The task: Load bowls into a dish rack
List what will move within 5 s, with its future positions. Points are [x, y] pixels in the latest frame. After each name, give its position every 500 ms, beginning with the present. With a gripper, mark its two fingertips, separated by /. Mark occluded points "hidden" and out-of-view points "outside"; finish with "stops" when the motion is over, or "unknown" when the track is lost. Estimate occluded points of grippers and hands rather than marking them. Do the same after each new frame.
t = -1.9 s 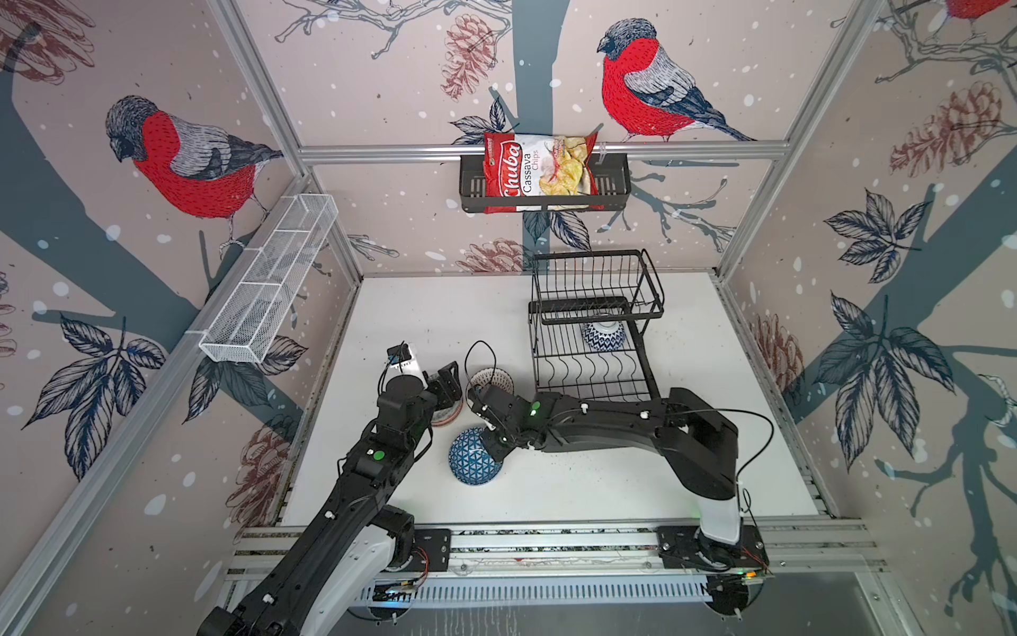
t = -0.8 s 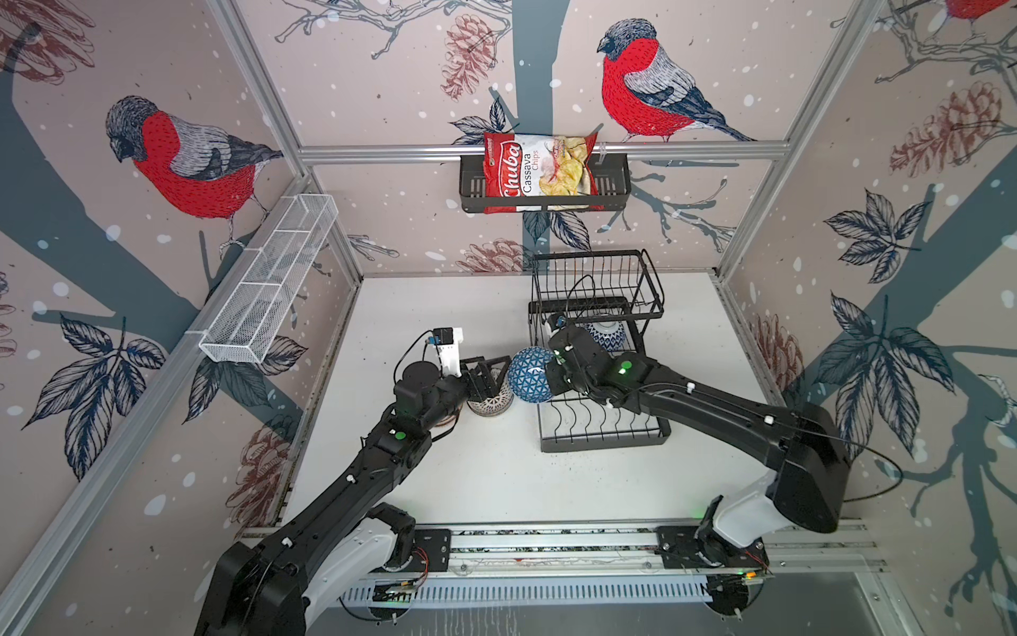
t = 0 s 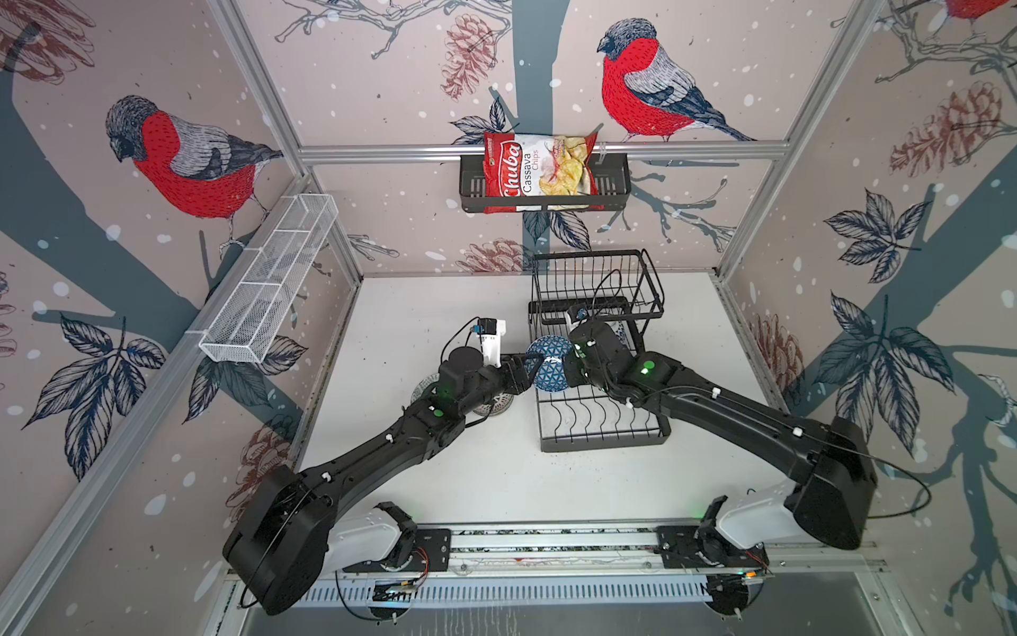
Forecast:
robot's right gripper: [569, 354]/[572, 353] [565, 357]/[569, 355] [562, 355]/[567, 354] [556, 352]/[570, 347] [560, 357]/[591, 343] [564, 360]/[591, 342] [556, 375]/[578, 353] [550, 383]/[568, 360] stops

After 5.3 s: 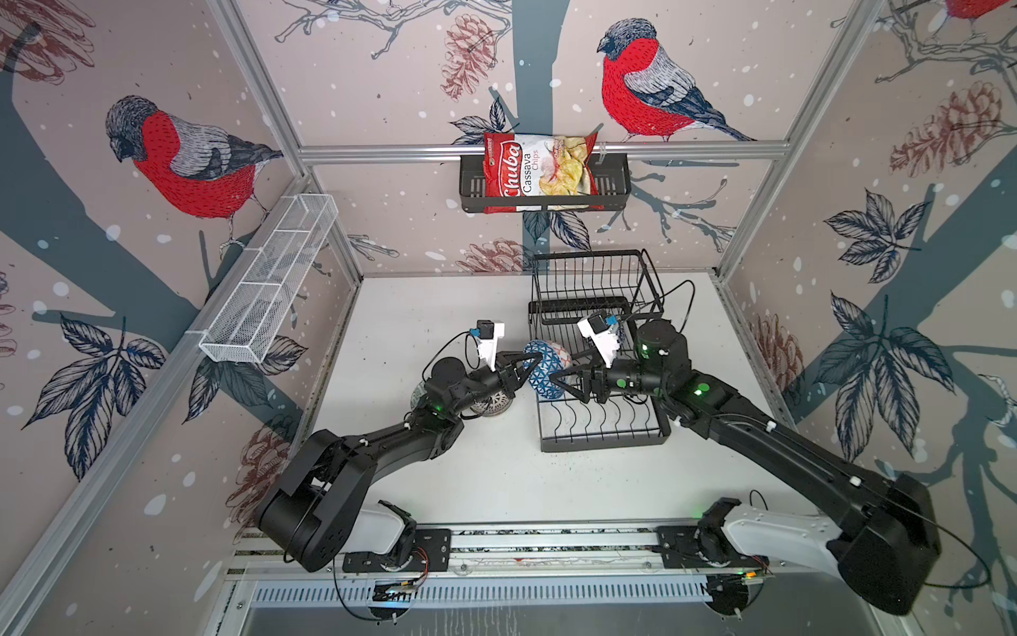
blue patterned bowl with red-and-white outside: [548, 370] [551, 369] [558, 362] [571, 360] [582, 362] [585, 363] [578, 363] [570, 364] [566, 350] [564, 344] [563, 342]
robot's left gripper: [540, 354]/[542, 356] [538, 352]/[546, 357] [535, 349]/[547, 359] [521, 345]/[538, 356] [510, 347]/[530, 358] [504, 348]/[525, 359] [500, 351]/[522, 362] [499, 352]/[521, 363] [494, 354]/[517, 363] stops
robot's right gripper: [550, 378]/[562, 363] [553, 375]/[566, 362] [560, 367]/[575, 356] [567, 366]/[587, 356] [569, 371]/[592, 359] [567, 376]/[591, 362] [564, 375]/[586, 358] [562, 370]/[581, 351] [560, 360]/[577, 341] [558, 355]/[573, 335] [557, 349]/[571, 329]

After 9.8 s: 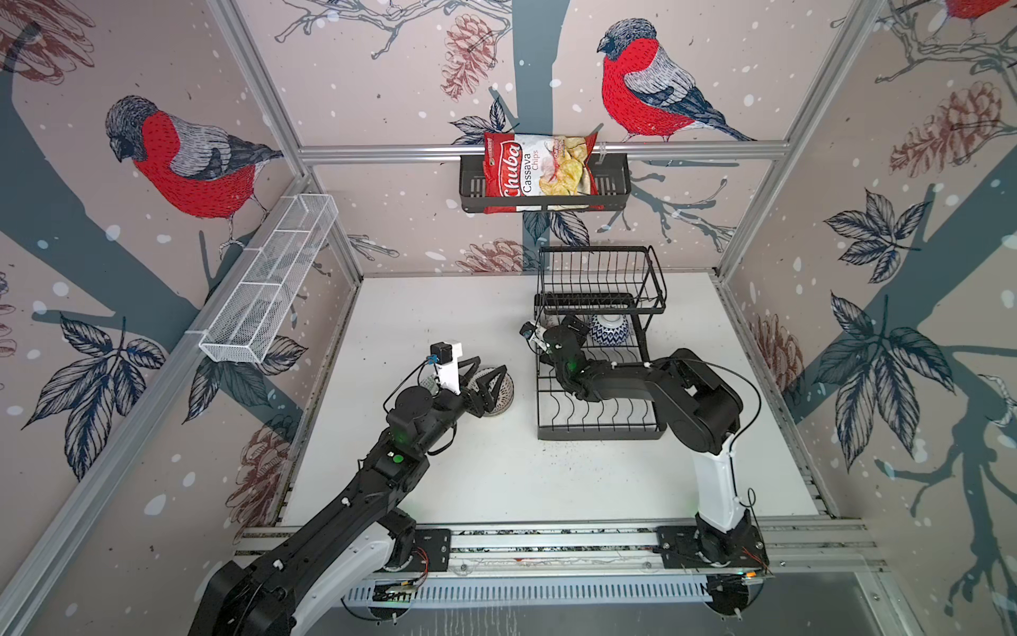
robot's left gripper: [481, 359]/[505, 368] [480, 359]/[504, 368] [478, 360]/[503, 368] [475, 359]/[500, 365] [470, 356]/[497, 361] [470, 364]/[498, 367] [478, 376]/[506, 378] [474, 376]/[503, 377] [491, 382]/[517, 385] [501, 390]/[520, 392] [506, 395]/[515, 397]
robot's right gripper: [552, 342]/[570, 314] [553, 338]/[572, 312] [549, 343]/[571, 317] [545, 344]/[575, 320] [543, 342]/[582, 322] [543, 356]/[582, 340] [553, 353]/[588, 347] [549, 357]/[585, 351] stops

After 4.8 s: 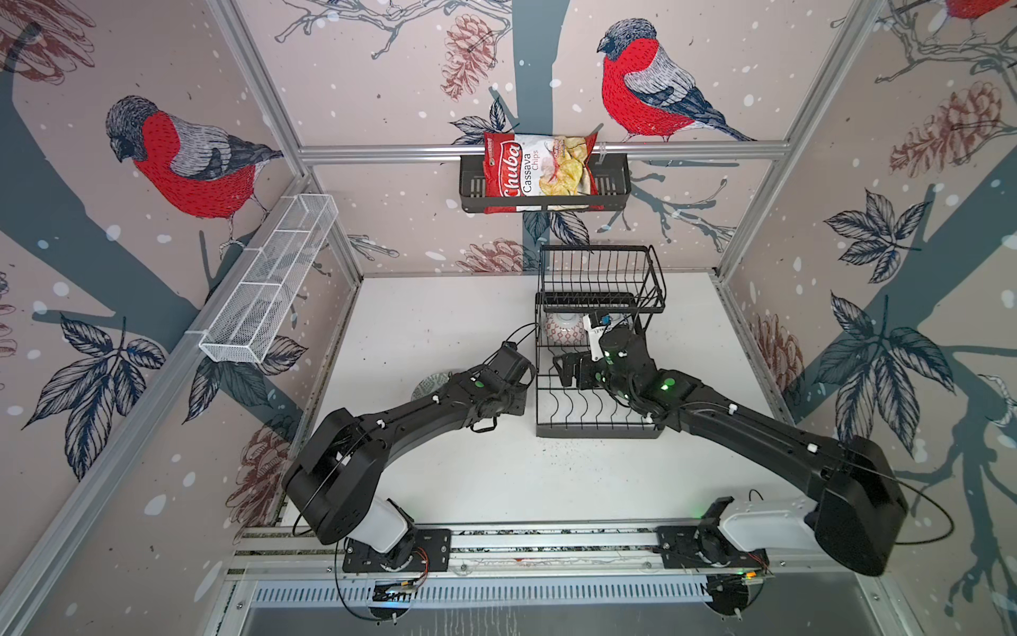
brown-and-white patterned bowl: hidden hidden hidden hidden hidden hidden hidden [502, 374] [512, 371] [526, 369] [538, 369]
robot's left gripper: [507, 394]/[518, 396] [507, 396]/[514, 397] [503, 395]/[513, 397] [499, 397]/[510, 399] [505, 397]/[509, 398] [505, 389]/[507, 390] [503, 378]/[505, 378] [512, 377]/[515, 378] [527, 382]/[529, 383] [542, 377]/[543, 378] [554, 379]/[556, 380]

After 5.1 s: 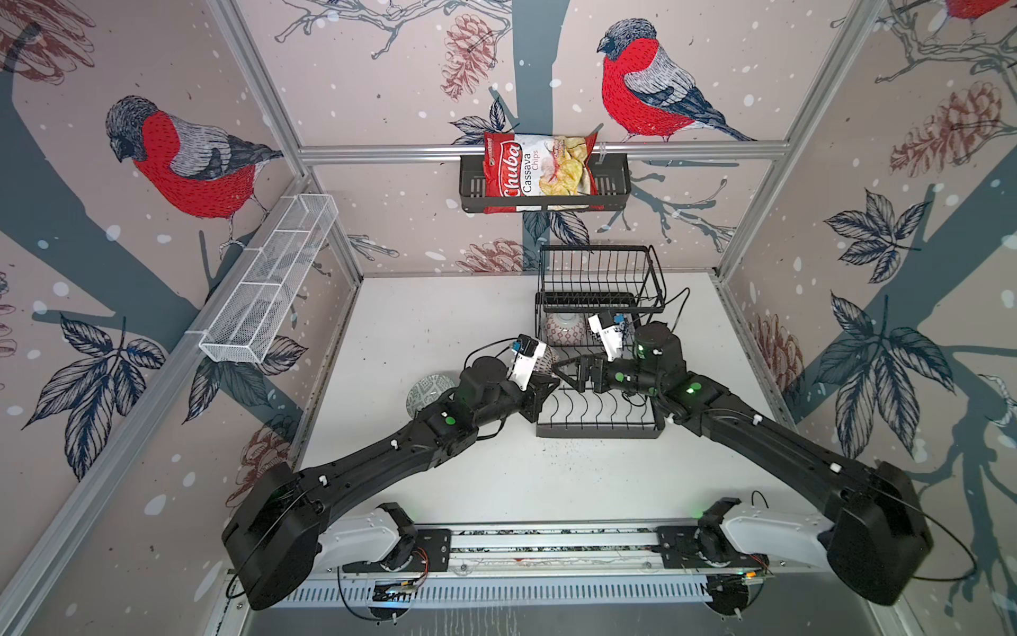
brown-and-white patterned bowl: [542, 369] [551, 368] [558, 367] [559, 366] [560, 366] [561, 366] [562, 366] [565, 367] [572, 367] [594, 367] [617, 366]
robot's left gripper: [558, 380]/[560, 381] [568, 379]/[570, 381] [573, 381]/[575, 383] [575, 380]/[577, 382] [576, 379]/[578, 381] [577, 378]/[579, 379] [577, 378]/[579, 379] [576, 375]/[583, 380] [569, 370]/[587, 385] [558, 371]/[577, 387] [536, 366]/[559, 381]
robot's right gripper: [553, 367]/[575, 363] [559, 367]/[580, 366] [560, 368]/[582, 370] [559, 370]/[580, 373] [560, 369]/[579, 372] [563, 367]/[580, 370] [565, 367]/[582, 370] [570, 367]/[586, 370] [575, 366]/[592, 369] [584, 365]/[604, 369] [606, 365]/[630, 369]

